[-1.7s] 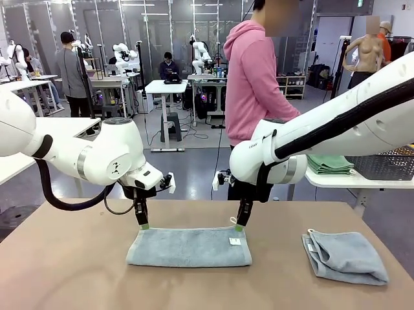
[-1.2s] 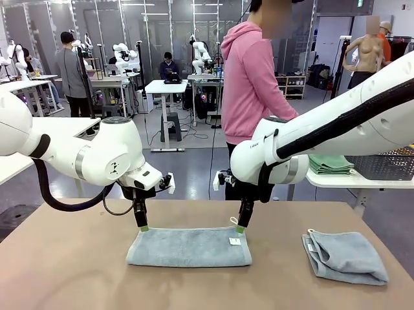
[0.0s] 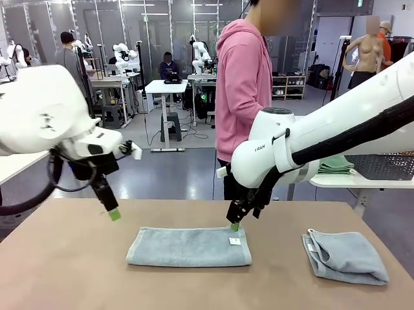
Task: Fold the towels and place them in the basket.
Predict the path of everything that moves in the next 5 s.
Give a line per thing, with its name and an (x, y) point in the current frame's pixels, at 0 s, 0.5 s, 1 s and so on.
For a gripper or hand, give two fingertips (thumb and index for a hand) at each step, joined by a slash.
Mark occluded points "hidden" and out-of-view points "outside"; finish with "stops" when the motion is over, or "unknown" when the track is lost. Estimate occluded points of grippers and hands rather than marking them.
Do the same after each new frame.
grey towel: (190, 247) (190, 247) (190, 247) (190, 247) (190, 247) (190, 247) (190, 247) (192, 247) (194, 248) (194, 248) (205, 248)
hand on the left: outside outside (339, 158)/(343, 165) outside outside outside outside outside outside (342, 165)/(338, 174) outside
hand on the right: outside outside outside outside outside outside (285, 129)/(286, 134) outside outside (305, 123)/(314, 119) (303, 120)/(312, 117)
robot's left gripper: (116, 217)/(107, 201) (118, 221)/(110, 205) (115, 216)/(107, 200) (60, 184)/(58, 172) outside outside outside stops
robot's right gripper: (256, 219)/(235, 230) (256, 220)/(236, 231) (249, 228)/(228, 233) (249, 233)/(225, 233) (257, 242)/(232, 243) (259, 247)/(234, 246) (257, 249)/(233, 248) (253, 251)/(237, 251) (245, 250)/(242, 250) stops

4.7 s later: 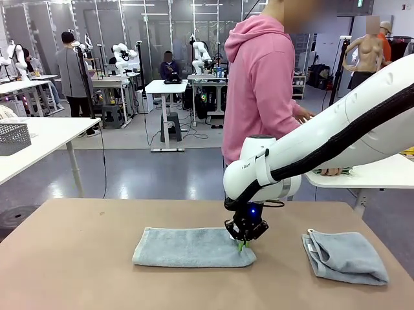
grey towel: (194, 248) (213, 248) (225, 245) (224, 245) (218, 248) stops
stack of green towels: (329, 162) (324, 156) (320, 152) hidden hidden hidden hidden hidden hidden hidden hidden
hand on the left: (342, 165)/(338, 174) outside outside outside outside outside outside outside (253, 168)/(247, 172) (259, 166)/(254, 169) outside
hand on the right: (305, 123)/(314, 119) (302, 119)/(310, 116) (300, 116)/(308, 115) outside outside outside outside (263, 169)/(261, 174) outside outside (256, 167)/(254, 171)
robot's right gripper: (244, 250)/(242, 250) (248, 247)/(246, 247) (275, 217)/(273, 218) (240, 211)/(238, 212) (215, 229)/(213, 230) (210, 229)/(191, 234) (210, 228)/(185, 233) (213, 225)/(184, 231) stops

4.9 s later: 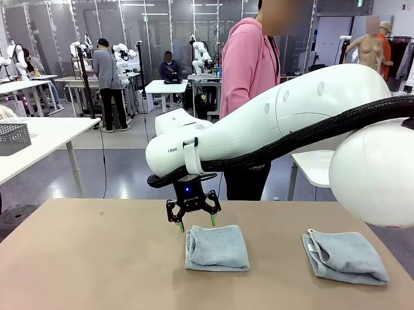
grey towel: (217, 249) (217, 249) (217, 249) (217, 249) (217, 249) (217, 249) (215, 249) (209, 249) (208, 249) (208, 249) (236, 239)
hand on the left: outside outside (182, 181)/(180, 185) (173, 185)/(171, 191) (182, 185)/(181, 190) (194, 184)/(193, 190) (208, 184)/(207, 191) (211, 183)/(210, 189) (204, 180)/(203, 187) (200, 182)/(198, 189) (199, 183)/(197, 189)
hand on the right: (255, 167)/(253, 170) (258, 170)/(257, 174) (261, 172)/(261, 178) outside (250, 183)/(252, 189) (262, 186)/(264, 191) outside outside outside outside outside
robot's right gripper: (213, 226)/(184, 231) (213, 225)/(184, 231) (227, 216)/(195, 215) (257, 238)/(230, 228) (252, 245)/(229, 232) (246, 250)/(224, 236) (231, 248)/(224, 244) (226, 246)/(225, 246) (226, 247)/(224, 246) (226, 246)/(225, 245) (232, 224)/(230, 223)

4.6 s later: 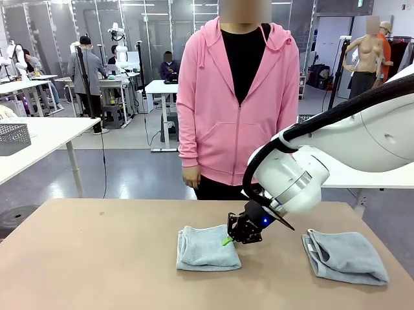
grey towel: (208, 249) (243, 236) (277, 224) (308, 216) (321, 226) (333, 237) (344, 245) stops
hand on the left: (199, 183)/(197, 189) (199, 183)/(197, 189) (199, 183)/(197, 189) (199, 183)/(197, 189) (199, 183)/(197, 189) (199, 183)/(197, 189) (200, 183)/(198, 189) (202, 182)/(200, 188) (207, 181)/(205, 188) (219, 181)/(217, 187) (214, 187)/(212, 193)
hand on the right: outside outside outside (267, 186)/(270, 189) (267, 186)/(269, 189) (267, 186)/(269, 189) (267, 186)/(270, 189) (270, 186)/(272, 189) (273, 187)/(275, 190) (278, 188)/(280, 191) (276, 190)/(278, 193)
robot's right gripper: (226, 246)/(225, 245) (237, 218)/(235, 217) (276, 209)/(274, 208) (316, 195)/(315, 195) (334, 202)/(333, 202) (349, 217)/(344, 217) (386, 231)/(358, 233) (389, 219)/(359, 224) (386, 216)/(357, 222) stops

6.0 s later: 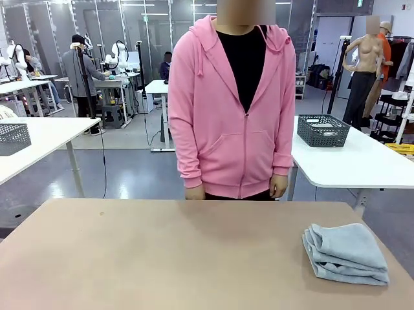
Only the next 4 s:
grey towel: (345, 247) (345, 247) (345, 247) (332, 240) (314, 181) (321, 135) (322, 132) (322, 130) (323, 128)
grey towel: (345, 258) (345, 258) (345, 258) (332, 254) (312, 194) (320, 143) (321, 139) (322, 136) (323, 132)
hand on the left: (204, 200)/(201, 206) (195, 200)/(192, 206) (186, 199)/(183, 205) (179, 194)/(175, 201) (206, 202)/(202, 209) (249, 200)/(245, 207) (258, 195)/(251, 199) (268, 189)/(258, 192) (275, 185)/(263, 186)
hand on the right: (272, 194)/(273, 198) (313, 206)/(324, 212) (354, 217)/(376, 227) (339, 240)/(362, 240) (316, 170)/(325, 168) (323, 127)/(325, 125) (321, 122)/(325, 120) (320, 118)/(324, 115) (319, 114)/(324, 111)

